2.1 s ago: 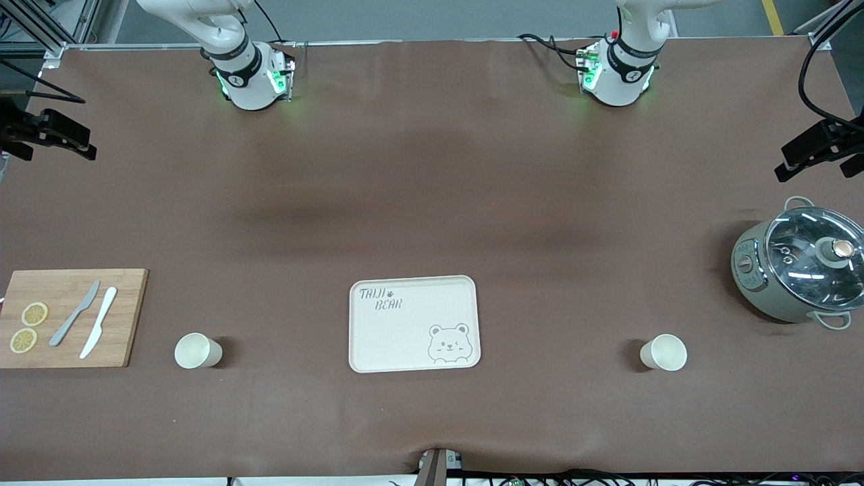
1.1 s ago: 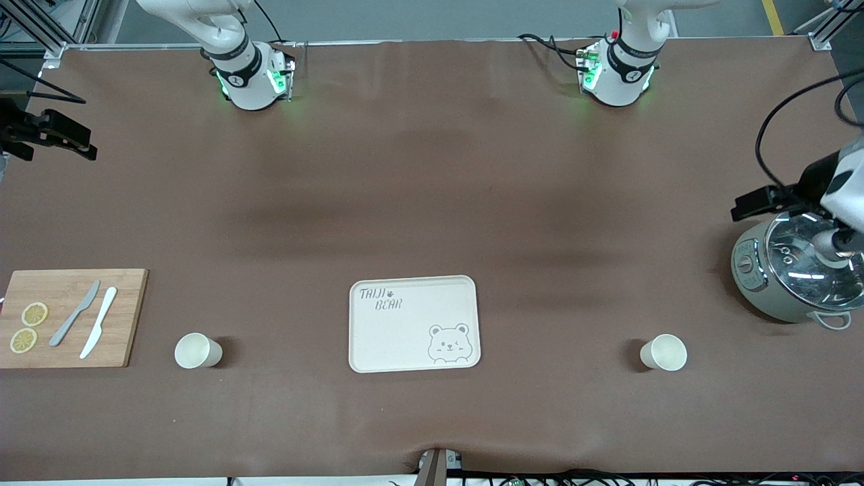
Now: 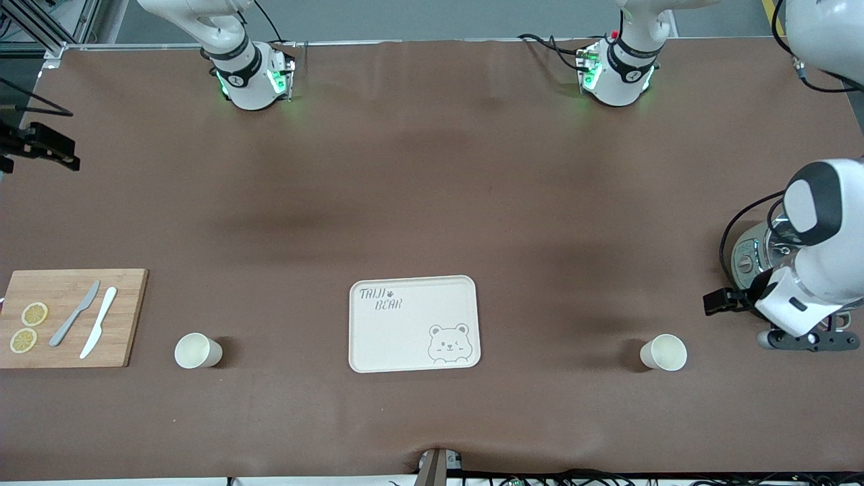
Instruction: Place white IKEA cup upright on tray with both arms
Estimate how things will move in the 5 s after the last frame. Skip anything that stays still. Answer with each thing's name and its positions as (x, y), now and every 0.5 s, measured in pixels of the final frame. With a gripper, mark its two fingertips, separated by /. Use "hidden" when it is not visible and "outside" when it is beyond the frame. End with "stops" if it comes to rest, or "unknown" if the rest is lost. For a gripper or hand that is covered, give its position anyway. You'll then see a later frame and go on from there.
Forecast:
white cup: (663, 352) (663, 352) (663, 352) (663, 352) (664, 353) (666, 357) (642, 360) (597, 357) (558, 351) (519, 338) (492, 324)
robot's left gripper: (709, 311)/(756, 311) (689, 338)/(733, 339) (672, 351)/(713, 352) (665, 355)/(695, 356) (676, 356)/(681, 356) (680, 361)/(682, 361) (661, 362)/(663, 362) (606, 356)/(608, 355) (568, 348)/(570, 347) (529, 334)/(531, 333) (496, 320)/(497, 319)
robot's right gripper: (16, 169)/(77, 166) (46, 236)/(102, 231) (99, 293)/(147, 288) (124, 322)/(168, 317) (129, 341)/(172, 337) (139, 353)/(181, 349) (143, 357)/(184, 354) (149, 364)/(189, 360) (156, 361)/(195, 358) (165, 362)/(193, 359) (180, 362)/(183, 362)

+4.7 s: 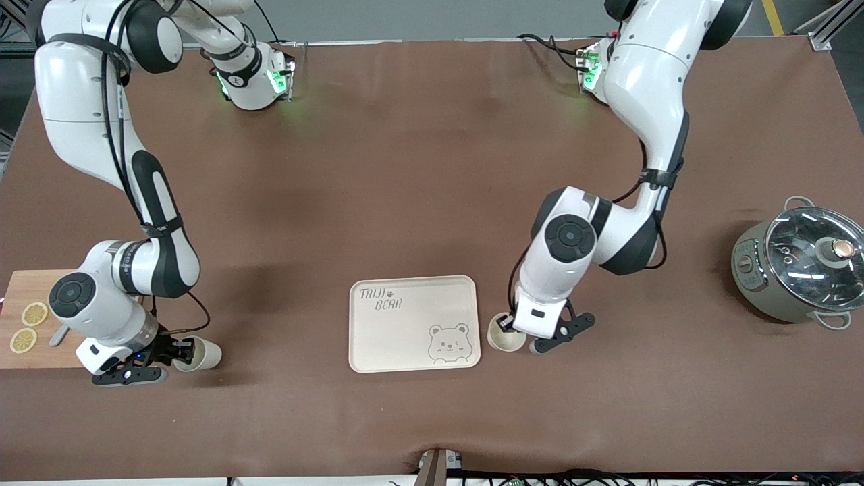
white cup: (197, 354) (196, 354) (195, 355) (225, 354) (276, 347) (321, 336) (363, 325) (375, 321) stops
white cup: (506, 332) (485, 320) (463, 308) (457, 302) stops
robot's left gripper: (516, 328)/(517, 327) (487, 315)/(488, 314) (471, 304)/(473, 303) (466, 301)/(469, 299) (455, 309)/(479, 296) (476, 324)/(510, 304) (528, 321)/(566, 302) (584, 309)/(626, 291) (655, 289)/(702, 278) (701, 266)/(753, 259) (735, 247)/(790, 242)
robot's right gripper: (171, 362)/(189, 360) (181, 362)/(183, 362) (181, 360)/(183, 360) (212, 356)/(214, 356) (263, 342)/(265, 343) (329, 321)/(330, 322) (363, 317)/(364, 318) (369, 316)/(370, 317) (362, 314)/(373, 321) (346, 306)/(377, 325) (317, 272)/(353, 292)

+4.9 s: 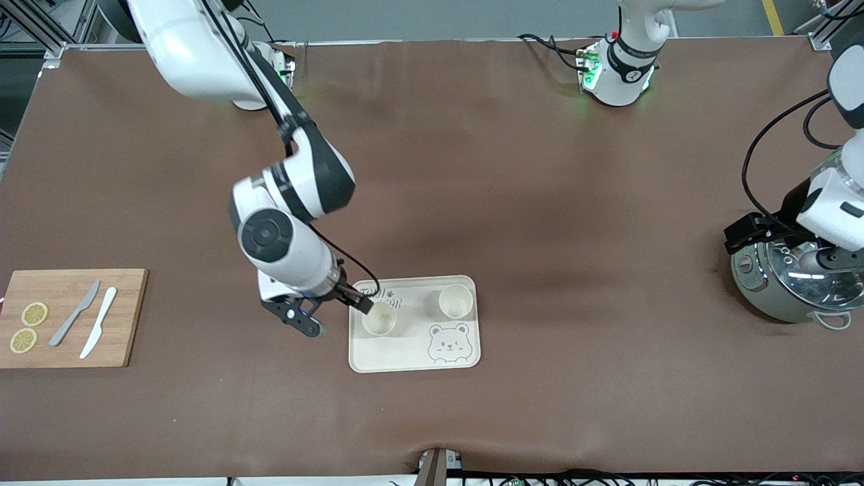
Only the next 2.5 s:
robot's left gripper: (729, 250)/(783, 245) (753, 238)/(811, 233) (763, 230)/(821, 224) stops
robot's right gripper: (329, 284)/(363, 304) (260, 212)/(302, 232) (132, 130)/(182, 140) (41, 141)/(97, 144) (35, 159)/(90, 160) (31, 158)/(87, 161)

